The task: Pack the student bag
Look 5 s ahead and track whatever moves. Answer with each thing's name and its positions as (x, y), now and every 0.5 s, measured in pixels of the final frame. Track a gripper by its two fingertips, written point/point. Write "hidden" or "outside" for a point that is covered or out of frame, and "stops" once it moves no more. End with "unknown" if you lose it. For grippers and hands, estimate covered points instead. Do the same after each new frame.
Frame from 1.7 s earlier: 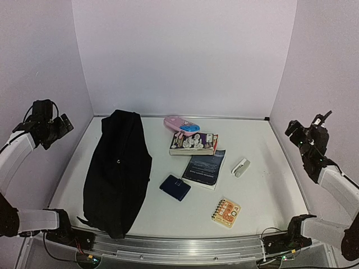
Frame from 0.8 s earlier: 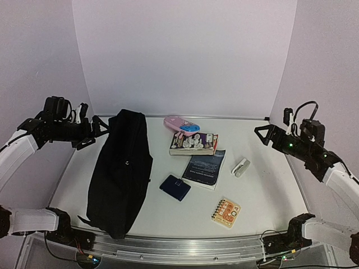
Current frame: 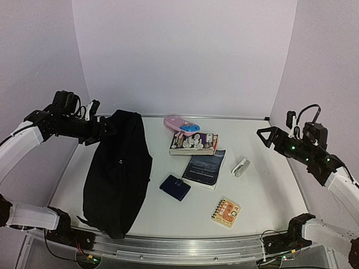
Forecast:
black backpack: (117, 175) (114, 161) (111, 148) (112, 150) (110, 150) (103, 158) (105, 182) (108, 190) (100, 188) (95, 186) (95, 187)
robot's left gripper: (106, 137)/(117, 132) (106, 124)/(107, 123) (92, 111)/(93, 110) (89, 116)/(89, 115) (88, 117)/(88, 117) (79, 114)/(82, 113) (88, 116)/(107, 111) (101, 151)/(119, 147) (89, 154)/(106, 143) (87, 163)/(103, 150) (87, 161)/(103, 148)
robot's right gripper: (259, 132)/(273, 140) (256, 138)/(270, 145) (221, 141)/(238, 144) (119, 173)/(140, 164) (112, 170)/(123, 165) (105, 164)/(106, 164) (137, 178)/(138, 178) (144, 198)/(158, 198) (124, 188)/(142, 181) (124, 179)/(144, 173) (101, 179)/(115, 172)

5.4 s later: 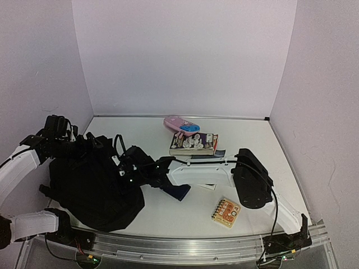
black backpack: (95, 187) (102, 189) (108, 191) (108, 190) (111, 187) (120, 183) (121, 184) (121, 184) (121, 185) (121, 187) (118, 189)
navy blue wallet: (175, 188) (175, 188) (175, 188) (175, 188) (176, 188) (178, 188) (179, 188) stops
robot's left gripper: (87, 160)/(102, 145) (86, 154)/(101, 139) (89, 156)/(103, 142) (90, 161)/(104, 146) (91, 155)/(105, 142) (107, 163)/(120, 160) (119, 157)/(129, 158) (128, 162)/(136, 164) (130, 165)/(133, 166) (122, 157)/(122, 157) (104, 149)/(104, 149)
robot's right gripper: (109, 189)/(114, 187) (126, 199)/(126, 199) (121, 196)/(125, 195) (109, 193)/(114, 191) (131, 164)/(133, 164) (152, 169)/(153, 169) (151, 170)/(152, 170) (152, 171)/(153, 172) (154, 173)/(155, 174) (159, 178)/(160, 178) (161, 177)/(162, 177)

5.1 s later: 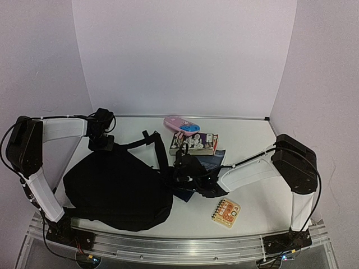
navy blue wallet: (182, 189) (182, 189) (183, 189) (183, 188) (182, 185) (183, 156) (163, 152) (159, 151) (158, 159) (158, 168) (186, 143)
robot's left gripper: (105, 149)/(105, 149) (94, 143)/(112, 140) (97, 160)/(114, 152) (96, 163)/(113, 153) (97, 161)/(113, 150) (129, 141)/(142, 134) (144, 146)/(153, 138) (148, 143)/(150, 141) (150, 150)/(150, 150) (151, 157)/(151, 157) (122, 143)/(139, 138)
robot's right gripper: (161, 177)/(163, 177) (172, 166)/(190, 169) (189, 180)/(199, 181) (188, 186)/(196, 187) (193, 183)/(193, 183) (194, 156)/(194, 156) (175, 147)/(176, 147) (171, 150)/(172, 151) (163, 151)/(172, 154) (162, 161)/(163, 161) (192, 138)/(193, 139)

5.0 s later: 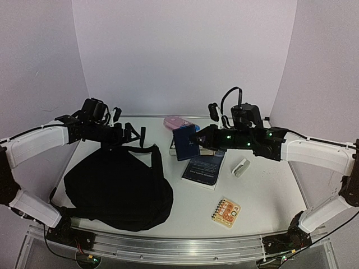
black backpack: (118, 189) (118, 190) (126, 191) (142, 193) (144, 191) (144, 191) (144, 192) (144, 192) (144, 191) (142, 189) (140, 189)
navy blue wallet: (186, 143) (192, 154) (199, 155) (198, 159) (181, 157) (174, 155) (170, 154) (165, 158) (165, 164) (171, 169) (175, 165)
robot's left gripper: (122, 143)/(139, 138) (99, 140)/(119, 138) (118, 145)/(136, 142) (156, 149)/(172, 147) (136, 134)/(155, 130) (95, 160)/(114, 153) (96, 175)/(112, 168) (102, 177)/(108, 174) (106, 175)/(107, 175) (111, 163)/(112, 163) (104, 150)/(120, 148)
robot's right gripper: (192, 138)/(193, 139) (199, 151)/(200, 151) (204, 151)/(206, 152) (203, 155)/(204, 155) (184, 154)/(185, 155) (172, 146)/(173, 146) (173, 150)/(174, 150) (167, 156)/(168, 156) (169, 162)/(171, 163) (176, 168)/(177, 169) (176, 170)/(177, 171)

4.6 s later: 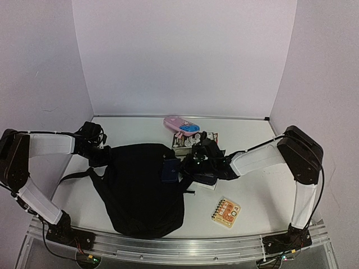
black backpack: (141, 189) (140, 189) (139, 189) (138, 189) (137, 189) (136, 189) (135, 189) (132, 189) (130, 189) (133, 189) (136, 190)
navy blue wallet: (171, 170) (176, 164) (187, 163) (197, 166) (193, 163) (185, 161) (191, 167) (192, 166) (190, 166) (184, 167) (177, 168)
robot's left gripper: (112, 162)/(112, 162) (104, 146)/(121, 144) (133, 154)/(154, 159) (144, 164)/(161, 171) (149, 168)/(154, 170) (148, 170)/(155, 172) (144, 168)/(159, 172) (144, 170)/(152, 172) (145, 172)/(145, 172) (154, 163)/(154, 163) (157, 165)/(157, 165)
robot's right gripper: (176, 169)/(177, 170) (177, 169)/(178, 170) (195, 157)/(197, 158) (203, 163)/(205, 164) (203, 163)/(204, 164) (189, 158)/(191, 159) (196, 165)/(197, 166) (197, 164)/(198, 165) (196, 164)/(197, 164) (187, 161)/(189, 162) (180, 151)/(181, 152)

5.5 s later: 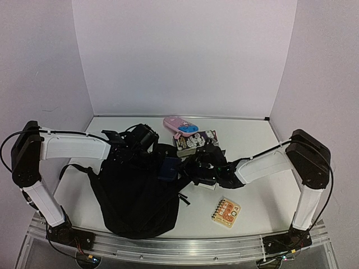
robot's left gripper: (157, 166)/(157, 166) (158, 168)/(158, 168) (158, 168)/(159, 168) (160, 168)/(160, 168) (156, 167)/(157, 167) (155, 168)/(165, 169) (151, 152)/(162, 149) (158, 155)/(168, 153) (158, 157)/(165, 156) stops
robot's right gripper: (175, 168)/(176, 169) (172, 167)/(173, 168) (165, 167)/(166, 168) (156, 166)/(157, 168) (167, 162)/(173, 171) (180, 159)/(188, 164) (175, 146)/(183, 149) (171, 153)/(178, 155) (171, 151)/(178, 153) (172, 147)/(176, 149) (173, 151)/(175, 151)

